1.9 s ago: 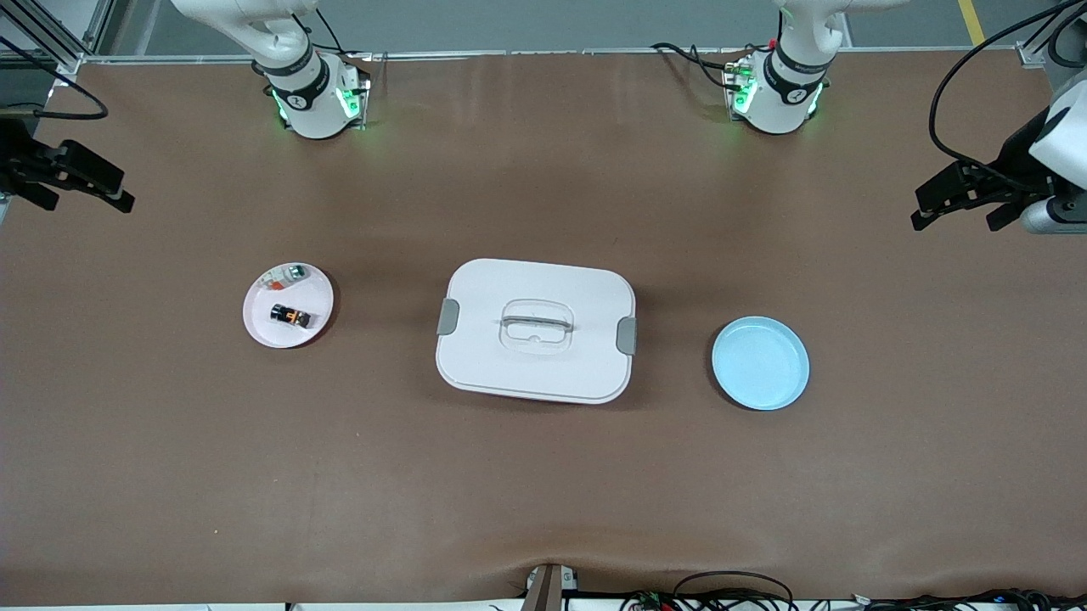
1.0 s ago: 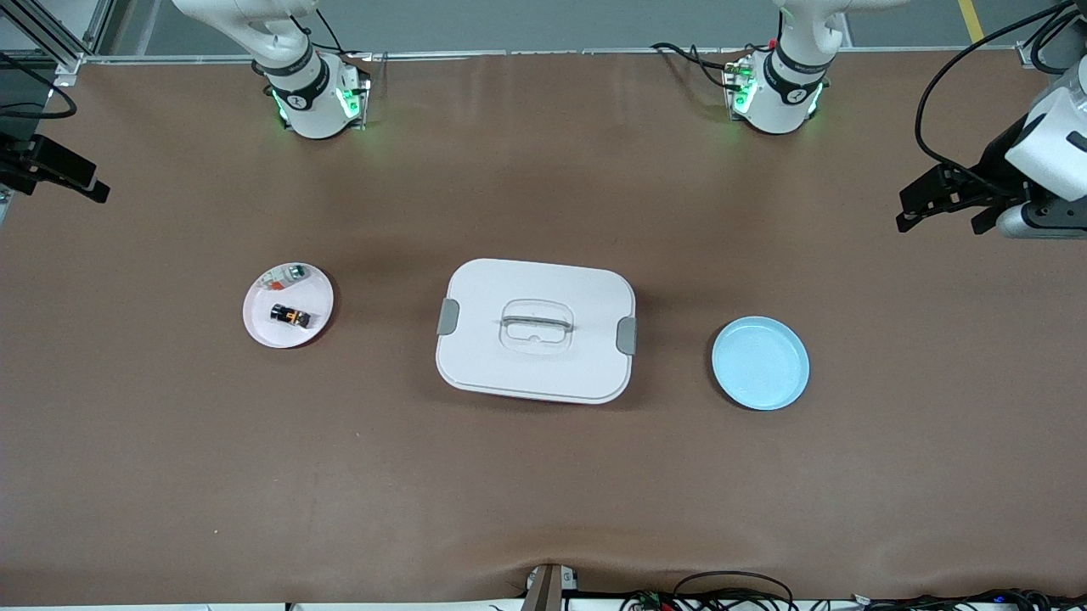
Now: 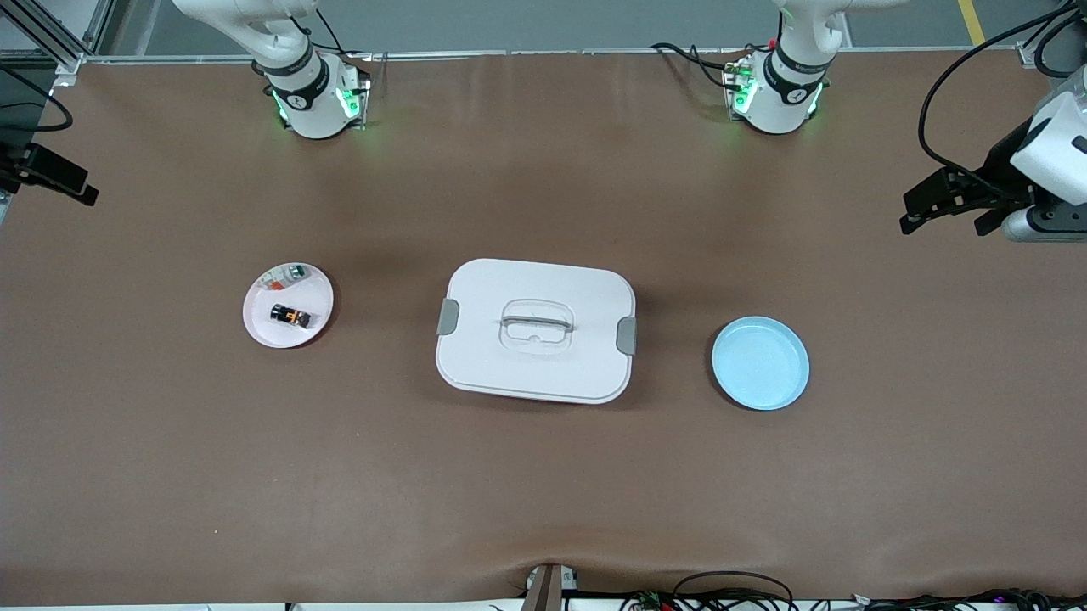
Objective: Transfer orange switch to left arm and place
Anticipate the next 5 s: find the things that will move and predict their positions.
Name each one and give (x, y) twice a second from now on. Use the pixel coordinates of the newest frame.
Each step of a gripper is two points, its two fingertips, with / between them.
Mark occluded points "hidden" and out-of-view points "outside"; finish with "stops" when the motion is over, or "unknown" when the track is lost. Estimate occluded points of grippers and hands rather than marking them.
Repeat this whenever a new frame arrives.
robot's right gripper: (21, 187)/(92, 198) (21, 191)/(91, 202) (32, 195)/(100, 204) (34, 195)/(102, 204) (37, 195)/(105, 203) (36, 195)/(104, 204) (27, 203)/(96, 212) (32, 205)/(101, 213) (46, 207)/(117, 208) (94, 237)/(155, 241) (167, 267)/(218, 271)

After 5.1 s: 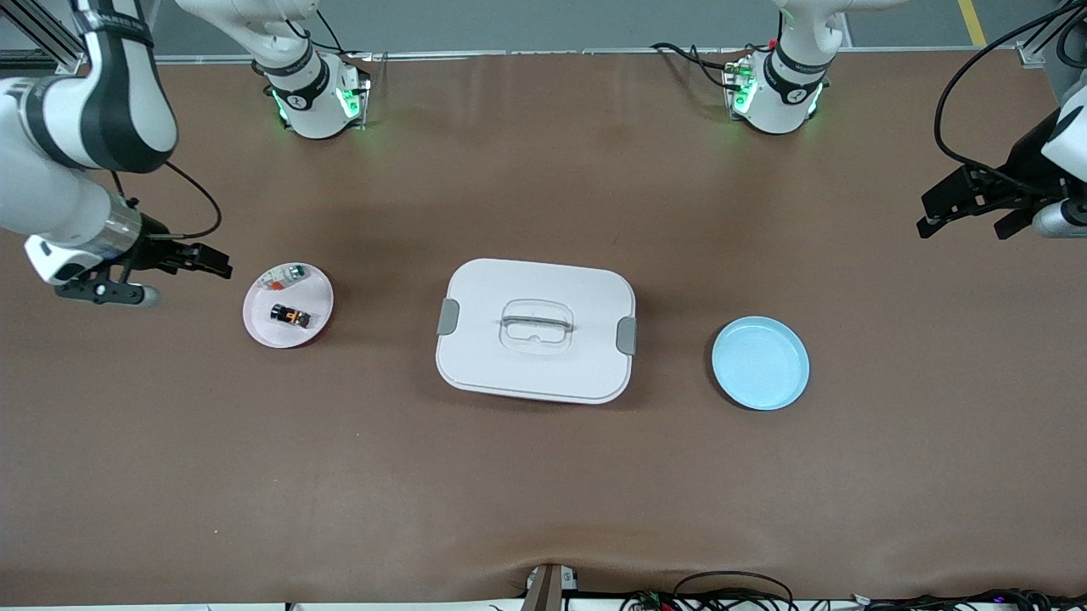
orange and black switch: (290, 316) (290, 316) (290, 316) (290, 316) (291, 316) (293, 315) (295, 312) (292, 305) (333, 292) (395, 283) (454, 278)
robot's left gripper: (923, 232)/(994, 233) (923, 233)/(994, 234) (923, 233)/(994, 234) (923, 234)/(994, 235) (923, 234)/(994, 235) (923, 234)/(994, 235) (923, 234)/(994, 235) (914, 233)/(984, 235) (861, 208)/(916, 219) (807, 221)/(837, 235) (698, 223)/(727, 244)
robot's right gripper: (177, 269)/(226, 273) (208, 275)/(253, 282) (246, 295)/(287, 305) (260, 310)/(299, 321) (264, 314)/(302, 324) (267, 313)/(305, 323) (281, 314)/(311, 321) (272, 299)/(304, 307) (318, 272)/(350, 291) (382, 262)/(407, 292) (446, 251)/(461, 292)

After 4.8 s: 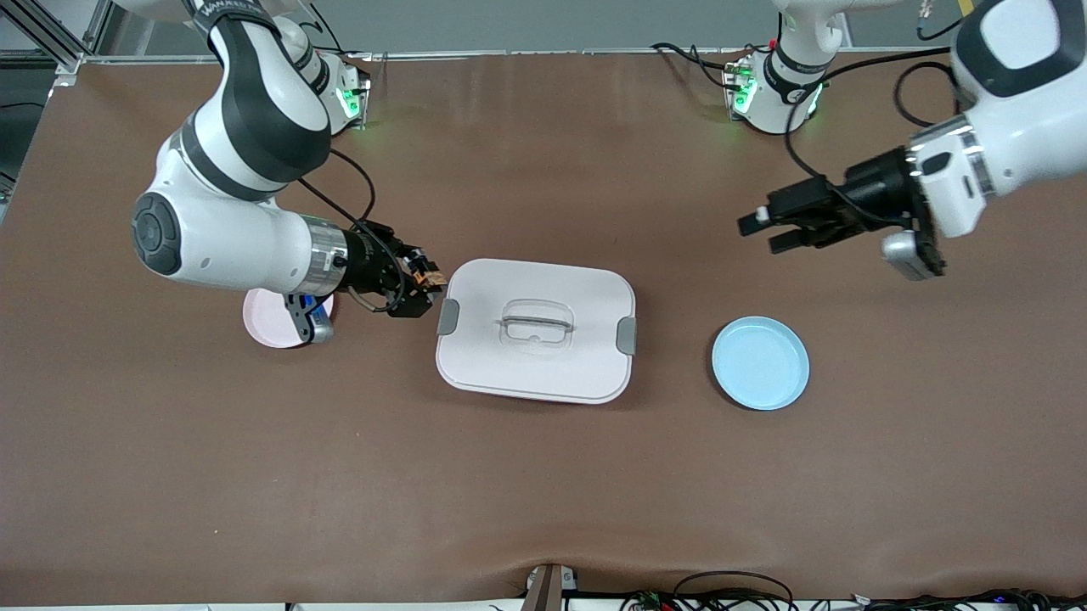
orange and black switch: (426, 280) (487, 275) (522, 272) (557, 270) (569, 265) (579, 260) (587, 258) (591, 259) (595, 260) (596, 260) (605, 264)
robot's left gripper: (737, 228)/(765, 245) (631, 215)/(665, 238) (577, 223)/(612, 243) (560, 226)/(596, 242) (561, 240)/(595, 254) (560, 240)/(595, 254) (572, 252)/(606, 264) (569, 251)/(603, 263) (569, 257)/(590, 265) stops
robot's right gripper: (420, 255)/(440, 292) (483, 244)/(495, 288) (533, 242)/(541, 287) (558, 240)/(566, 285) (566, 236)/(573, 282) (579, 233)/(585, 279) (590, 225)/(597, 270) (593, 230)/(600, 275) (594, 231)/(601, 276) (595, 231)/(601, 276) (588, 228)/(597, 286)

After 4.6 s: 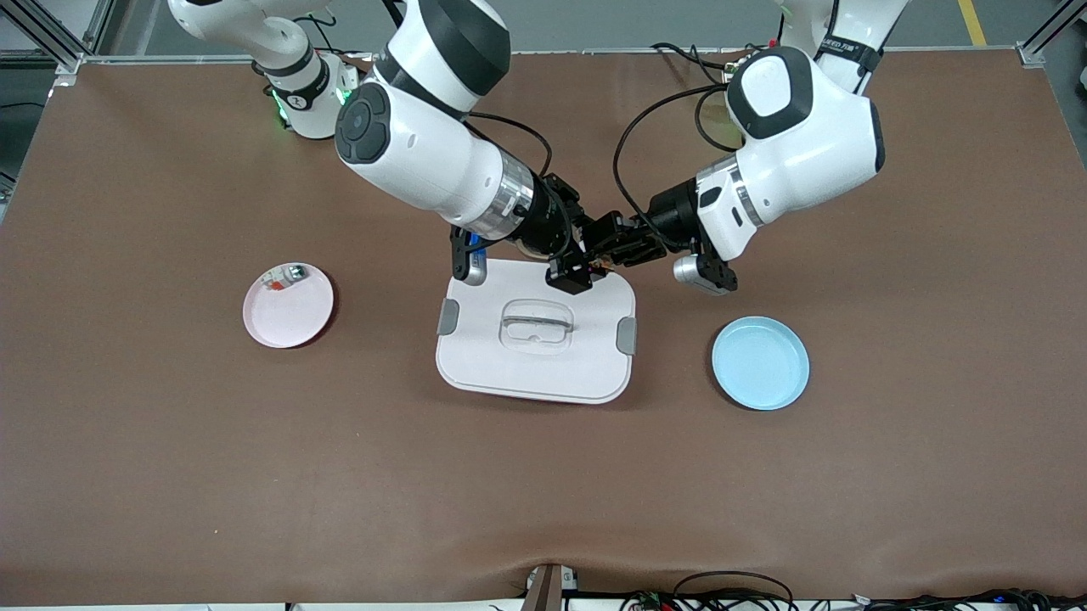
orange and black switch: (596, 260) (606, 264) (617, 269) (662, 274) (737, 278) (813, 283) (845, 294) (816, 309) (784, 335) stops
robot's left gripper: (569, 259)/(584, 264) (570, 259)/(584, 265) (577, 262)/(593, 267) (630, 262)/(647, 266) (761, 263)/(781, 264) (833, 278)/(854, 273) (845, 300)/(858, 284) (820, 333)/(821, 311) (788, 353)/(788, 332) (800, 359)/(799, 338) (788, 361)/(788, 341)
robot's right gripper: (595, 231)/(601, 276) (586, 229)/(595, 288) (506, 234)/(534, 285) (380, 232)/(427, 268) (257, 235)/(316, 249) (159, 235)/(221, 238) (111, 234)/(175, 235) (112, 230)/(176, 230) (108, 230)/(172, 230) (87, 228)/(152, 231) (64, 220)/(133, 230)

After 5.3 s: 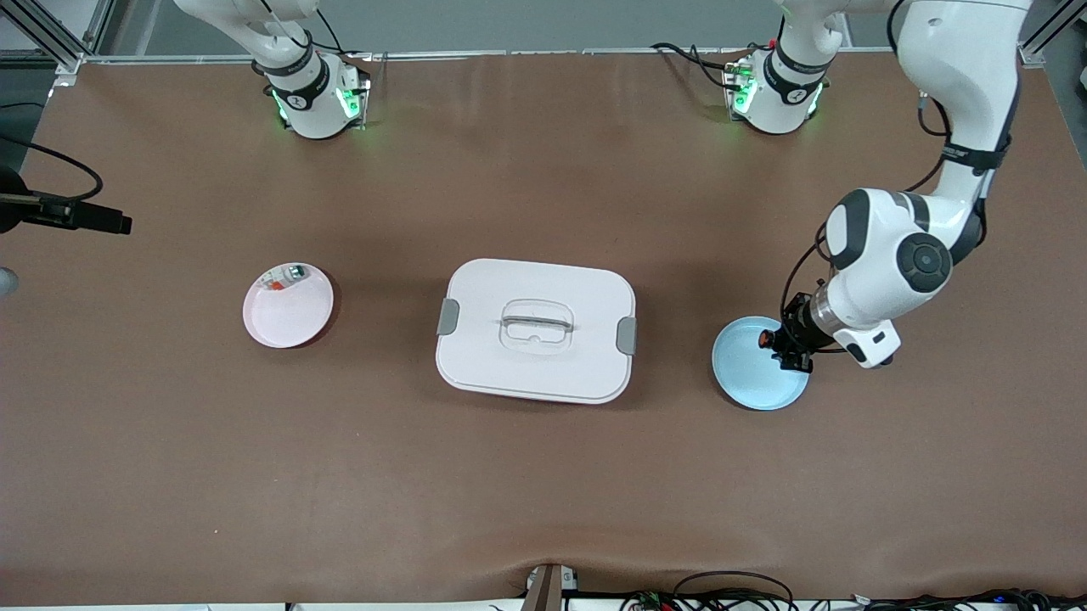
orange and black switch: (773, 339) (769, 334) (769, 346) (766, 357) stops
robot's left gripper: (777, 358)/(777, 339) (772, 350)/(773, 331) (773, 361)/(775, 343) (768, 373)/(770, 355) (768, 372)/(770, 354) (773, 377)/(775, 351) (788, 394)/(793, 351) (796, 367)/(831, 341) (811, 350)/(860, 345) (840, 336)/(891, 332) (856, 314)/(910, 310)
robot's right gripper: (58, 214)/(127, 225) (58, 222)/(127, 226) (50, 225)/(119, 228) (37, 235)/(108, 238) (15, 224)/(89, 227) outside/(75, 225) (12, 214)/(83, 222) (19, 209)/(89, 217) (22, 209)/(92, 217) stops

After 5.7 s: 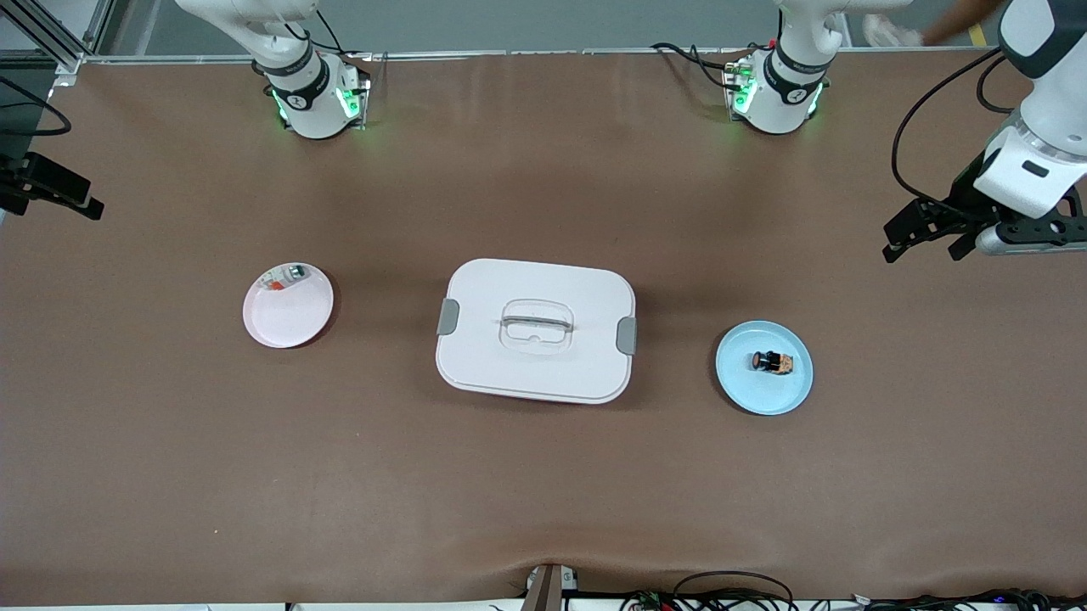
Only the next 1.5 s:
robot's left gripper: (888, 259)/(949, 257) (898, 245)/(964, 244) (925, 237)/(995, 237) (918, 239)/(986, 238)

